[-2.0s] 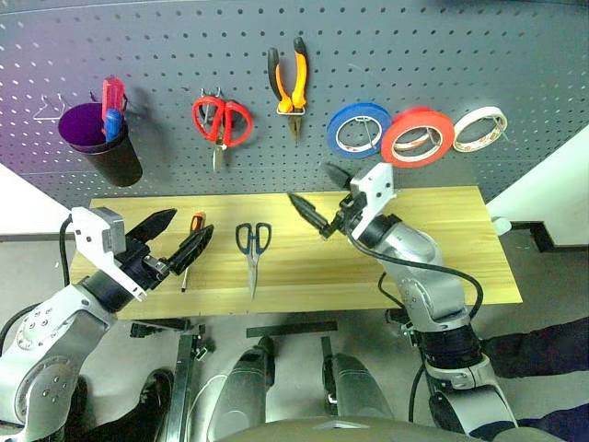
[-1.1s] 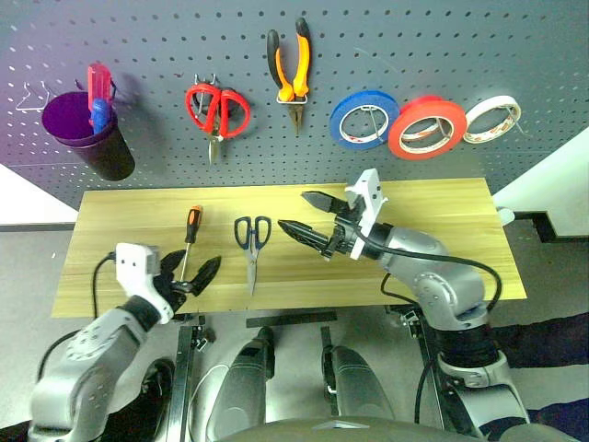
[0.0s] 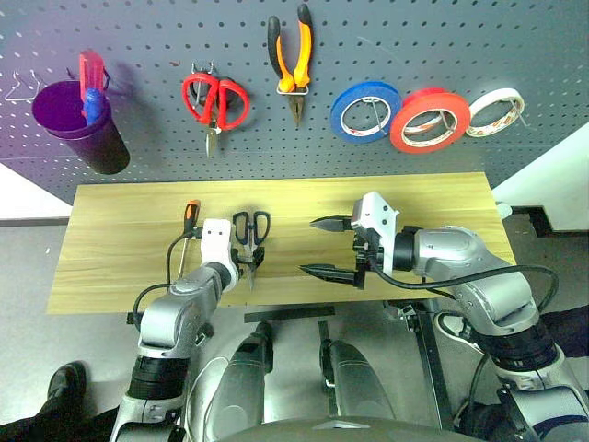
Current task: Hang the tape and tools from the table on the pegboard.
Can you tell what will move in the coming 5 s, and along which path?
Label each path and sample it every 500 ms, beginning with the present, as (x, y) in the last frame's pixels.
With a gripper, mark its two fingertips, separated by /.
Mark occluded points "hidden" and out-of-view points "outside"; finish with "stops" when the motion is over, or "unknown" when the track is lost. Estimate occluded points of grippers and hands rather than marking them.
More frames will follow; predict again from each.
left gripper: (219, 249)/(261, 248) (229, 250)/(271, 249) (229, 247)/(267, 247) (234, 246)/(261, 245) (242, 245)/(259, 245) (249, 245)/(257, 245) (248, 243)/(256, 243) (242, 239)/(248, 240) (236, 239)/(248, 239) (229, 237)/(265, 237) (235, 238)/(263, 238)
right gripper: (309, 224)/(299, 267) (308, 218)/(296, 260) (311, 216)/(297, 256) (312, 211)/(298, 251) (312, 204)/(297, 243) (313, 197)/(296, 236) (316, 213)/(306, 254) (324, 211)/(318, 255) (326, 197)/(318, 241) (325, 194)/(316, 237) (326, 192)/(315, 234)

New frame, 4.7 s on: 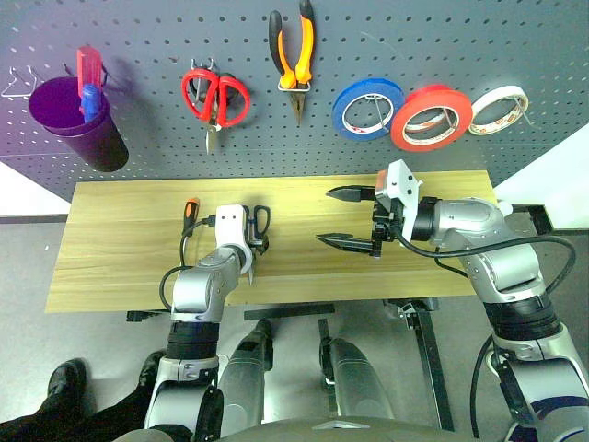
blue-handled scissors: (252, 239) (252, 237) (252, 236) (251, 235) (243, 229) (249, 220) (262, 205) (267, 199) (259, 181) (244, 153) (226, 133)
left gripper: (230, 237)/(267, 237) (239, 239)/(260, 239) (248, 241)/(254, 242) (246, 242)/(252, 243) (238, 237)/(245, 238) (241, 231)/(250, 232) (252, 217)/(260, 219) (255, 210)/(263, 216) (246, 193)/(254, 200) (231, 168)/(240, 175) (214, 153)/(224, 161)
right gripper: (325, 193)/(315, 236) (327, 191)/(316, 233) (329, 189)/(317, 230) (330, 184)/(317, 226) (331, 177)/(318, 218) (331, 175)/(319, 215) (334, 172)/(322, 211) (343, 179)/(333, 218) (354, 182)/(347, 220) (364, 173)/(359, 210) (373, 159)/(371, 194)

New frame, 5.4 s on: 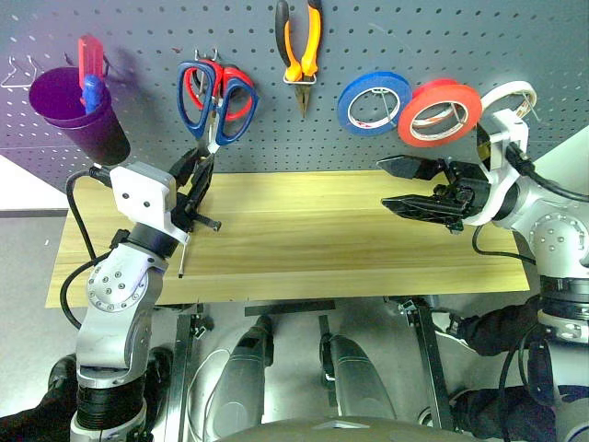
blue-handled scissors: (213, 127) (208, 127) (215, 138) (222, 135) (226, 129) (224, 123) (222, 118) stops
left gripper: (202, 147)/(214, 155) (196, 146)/(208, 153) (205, 157)/(216, 163) (214, 153)/(224, 158) (214, 153)/(229, 159) (201, 166)/(228, 174) (188, 178)/(228, 189) (168, 198)/(212, 205) (170, 211)/(214, 214) (171, 223)/(216, 224) (167, 220)/(210, 221)
right gripper: (375, 163)/(381, 201) (383, 165)/(394, 201) (388, 163)/(403, 201) (387, 161)/(405, 202) (385, 161)/(403, 202) (385, 160)/(402, 201) (385, 160)/(401, 199) (379, 166)/(396, 209) (370, 181)/(389, 226) (362, 196)/(383, 244) (362, 205)/(383, 251)

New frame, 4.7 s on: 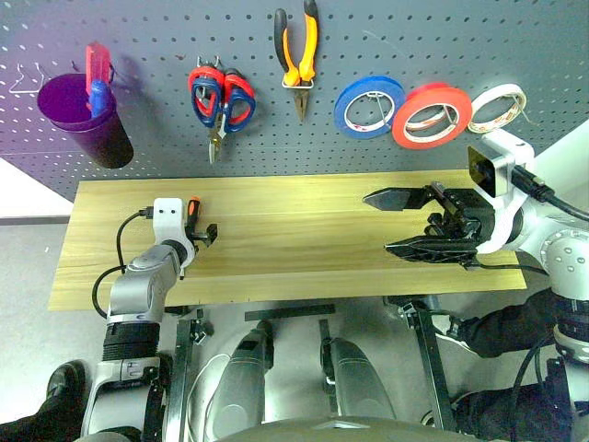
blue-handled scissors: (221, 115) (220, 117) (212, 112) (208, 108) (208, 107) (208, 108) (210, 107) (211, 107) (218, 108) (226, 114) (234, 119)
orange and black screwdriver: (190, 229) (190, 229) (186, 228) (183, 227) (184, 226) (185, 224) (186, 215) (187, 206) (179, 178) (168, 133) (157, 88)
left gripper: (171, 224)/(215, 225) (165, 218)/(206, 218) (168, 222)/(207, 221) (170, 222)/(204, 221) (176, 218)/(194, 218) (182, 214)/(189, 214) (183, 205)/(192, 205) (184, 195)/(194, 195) (173, 167)/(187, 168) (160, 122)/(178, 123) (147, 76)/(169, 79)
right gripper: (362, 200)/(384, 247) (362, 208)/(382, 254) (365, 211)/(384, 256) (367, 213)/(385, 257) (368, 213)/(385, 257) (369, 212)/(385, 255) (371, 202)/(388, 245) (373, 192)/(391, 236) (377, 182)/(397, 226) (381, 174)/(399, 217) (384, 165)/(402, 207)

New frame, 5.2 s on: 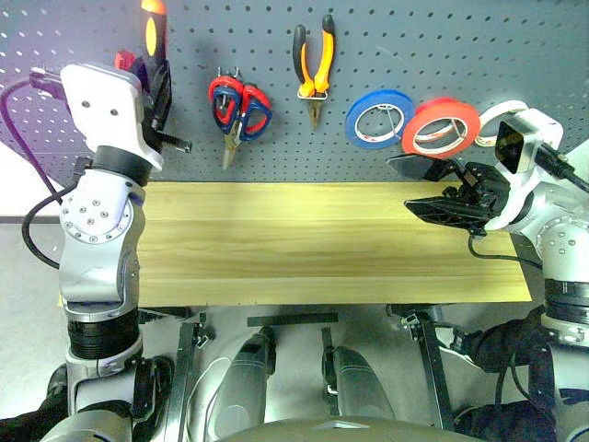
blue-handled scissors: (237, 122) (240, 127) (242, 132) (236, 132) stops
orange and black screwdriver: (153, 70) (120, 41) (81, 14) (99, 37) (107, 61) (93, 84) (87, 100) (87, 126) (96, 132) (107, 134) (109, 135)
left gripper: (142, 58)/(166, 61) (105, 28)/(129, 29) (63, 0)/(87, 0) (85, 13)/(107, 14) (94, 46)/(116, 50) (78, 72)/(99, 75) (72, 92)/(93, 96) (50, 102)/(95, 110) (45, 106)/(109, 114) (34, 61)/(106, 71) (86, 38)/(151, 52)
right gripper: (386, 161)/(403, 203) (382, 155)/(401, 200) (375, 150)/(397, 199) (377, 151)/(395, 198) (380, 154)/(397, 200) (380, 157)/(397, 203) (380, 157)/(397, 203) (380, 158)/(396, 203) stops

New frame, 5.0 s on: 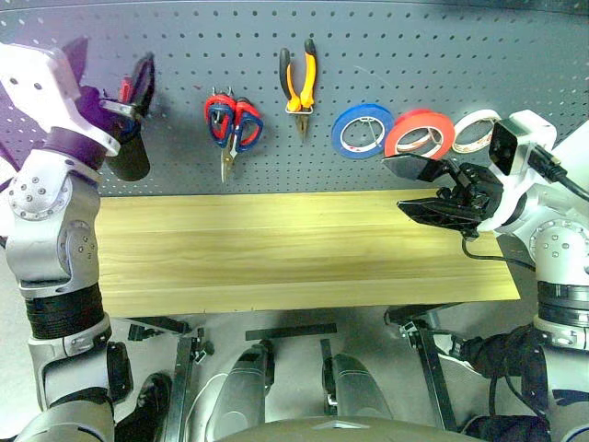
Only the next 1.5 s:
orange and black screwdriver: (109, 135) (109, 136) (115, 139) (121, 143)
left gripper: (86, 38)/(151, 52) (209, 116)/(255, 140) (241, 175)/(269, 201) (240, 216)/(262, 239)
right gripper: (382, 161)/(397, 204) (386, 165)/(399, 206) (387, 173)/(396, 213) (387, 191)/(393, 228)

